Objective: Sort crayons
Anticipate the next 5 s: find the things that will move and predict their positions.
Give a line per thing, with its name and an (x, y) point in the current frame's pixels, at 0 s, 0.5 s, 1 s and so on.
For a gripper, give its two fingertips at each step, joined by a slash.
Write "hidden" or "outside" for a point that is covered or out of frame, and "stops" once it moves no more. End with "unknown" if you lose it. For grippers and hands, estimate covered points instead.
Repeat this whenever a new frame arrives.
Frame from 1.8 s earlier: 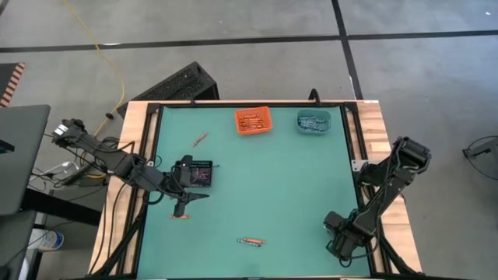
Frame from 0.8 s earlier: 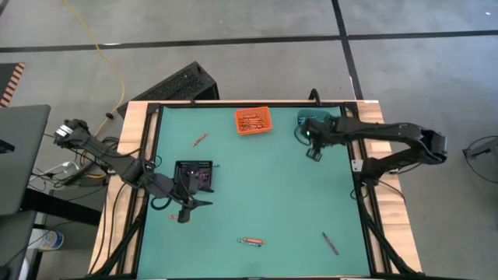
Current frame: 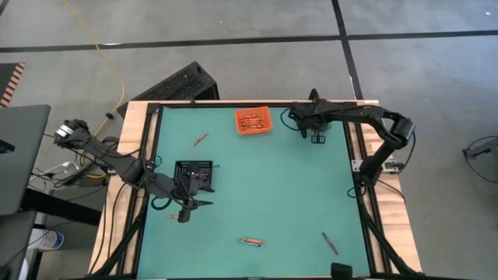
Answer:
orange crayon: (180, 217) (180, 217) (180, 217) (180, 217) (180, 217) (182, 215) (202, 222) (220, 215) (234, 209) (243, 204) (244, 201)
robot's left gripper: (215, 192)/(213, 202) (214, 192)/(213, 202) (195, 200)/(194, 209) (185, 209)/(184, 217) (186, 214)/(184, 222) (186, 213)/(185, 213) (210, 221)/(210, 222) (227, 216)/(227, 217) (242, 209)/(242, 210) (250, 203)/(250, 204) (251, 200)/(251, 203)
robot's right gripper: (322, 123)/(322, 120) (321, 124)/(321, 120) (300, 173)/(302, 168) (294, 211)/(294, 206) (291, 209)/(293, 204) (291, 208)/(292, 203) (271, 211)/(272, 206) (245, 214)/(245, 208) (245, 216)/(243, 202) (243, 209)/(242, 198) (243, 201)/(243, 201)

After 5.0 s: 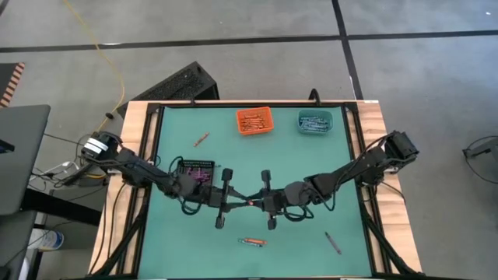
orange crayon: (244, 201) hidden hidden (252, 122) stops
robot's left gripper: (251, 200)/(251, 203) (217, 179)/(218, 186) (215, 182)/(216, 190) (215, 182)/(215, 190) (217, 158)/(219, 165) (229, 159)/(230, 166) (222, 162)/(222, 168) (216, 161)/(216, 168) (214, 165)/(214, 166) (233, 162)/(233, 162) (261, 161)/(260, 161)
robot's right gripper: (243, 201)/(243, 201) (255, 138)/(255, 138) (253, 113)/(253, 112) (262, 116)/(264, 112) (278, 162)/(278, 156) (288, 232)/(287, 225) (288, 234)/(287, 227) (288, 234)/(287, 227) (288, 233)/(287, 227) stops

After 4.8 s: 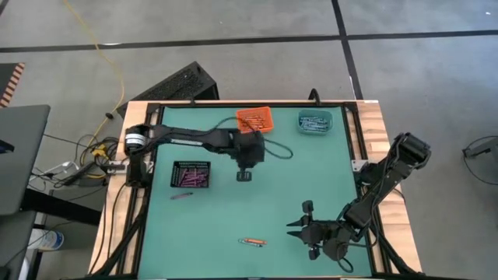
blue crayon: hidden hidden hidden (232, 183) (239, 182) (246, 180) hidden hidden hidden hidden (314, 121)
robot's left gripper: (254, 163)/(254, 163) (251, 165)/(251, 166) (232, 185)/(232, 186) (233, 182)/(233, 182) (238, 180)/(238, 180) (238, 180)/(238, 182) (228, 165)/(229, 172) (221, 168)/(222, 176) (221, 168)/(222, 175) (222, 167)/(224, 175) (222, 176)/(223, 183)
robot's right gripper: (288, 232)/(287, 226) (278, 214)/(278, 209) (244, 190)/(244, 184) (236, 190)/(236, 184) (235, 186)/(235, 180) (238, 183)/(238, 182) (273, 158)/(273, 158) (301, 120)/(301, 119) (318, 115)/(318, 113) (324, 116)/(325, 112) (307, 173)/(309, 169)

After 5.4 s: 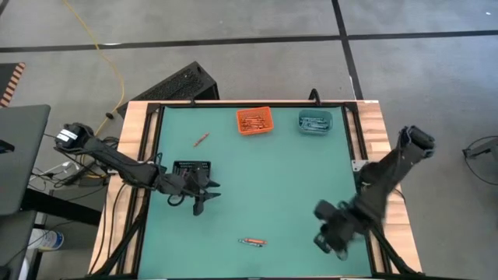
purple crayon: hidden (332, 243) hidden hidden hidden hidden hidden (247, 211) (244, 206) (242, 200) (240, 196)
robot's left gripper: (221, 186)/(221, 193) (223, 184)/(223, 192) (222, 184)/(223, 192) (222, 184)/(223, 192) (222, 184)/(223, 192) (222, 184)/(223, 192) (225, 179)/(226, 187) (231, 200)/(229, 209) (234, 200)/(232, 209) (235, 198)/(233, 207) (235, 192)/(233, 201)
robot's right gripper: (321, 231)/(323, 227) (334, 239)/(338, 236) (331, 241)/(334, 238) (334, 247)/(337, 244) (330, 244)/(333, 241) (320, 232)/(320, 231) (272, 205)/(272, 205) (242, 212)/(242, 212) (239, 207)/(239, 206) (238, 201)/(238, 200) (237, 196)/(237, 195)

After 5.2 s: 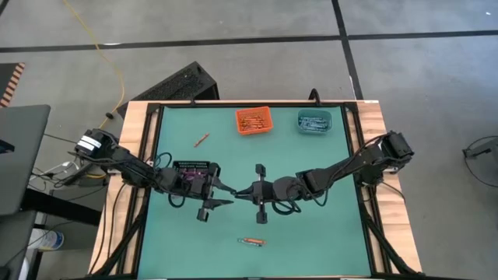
purple crayon: (240, 195) (237, 192) (232, 191) hidden hidden hidden (191, 177) stops
robot's left gripper: (235, 191)/(233, 201) (236, 195)/(235, 196) (229, 180)/(229, 180) (193, 170)/(193, 170) (194, 173)/(194, 176) (202, 164)/(203, 170) (204, 134)/(206, 138) (205, 133)/(207, 137) (202, 133)/(204, 138) (202, 140)/(202, 140) (240, 117)/(241, 118)
robot's right gripper: (236, 194)/(236, 194) (236, 194)/(236, 193) (249, 196)/(249, 189) (251, 199)/(251, 192) (251, 199)/(251, 192) (252, 200)/(252, 194) (254, 210)/(253, 203) (256, 212)/(255, 205) (269, 186)/(269, 180) (293, 167)/(294, 161) (295, 171)/(296, 164)

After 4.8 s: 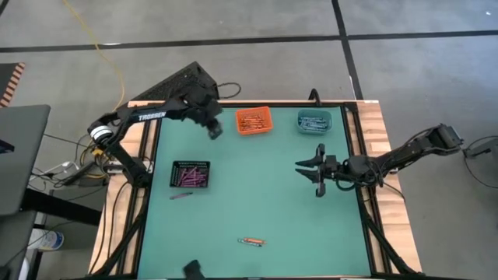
robot's left gripper: (218, 126)/(218, 126) (256, 111)/(256, 111) (258, 116)/(258, 116) (255, 115)/(257, 119) (252, 127)/(253, 132) (225, 194)/(224, 200) (184, 201)/(184, 207) (179, 194)/(179, 199) (175, 194)/(175, 199) (182, 209)/(182, 209) (197, 176)/(197, 176)
robot's right gripper: (295, 169)/(295, 163) (295, 169)/(295, 163) (295, 169)/(295, 163) (295, 169)/(295, 163) (295, 169)/(295, 163) (292, 188)/(291, 181) (280, 196)/(279, 189) (275, 191)/(275, 184) stops

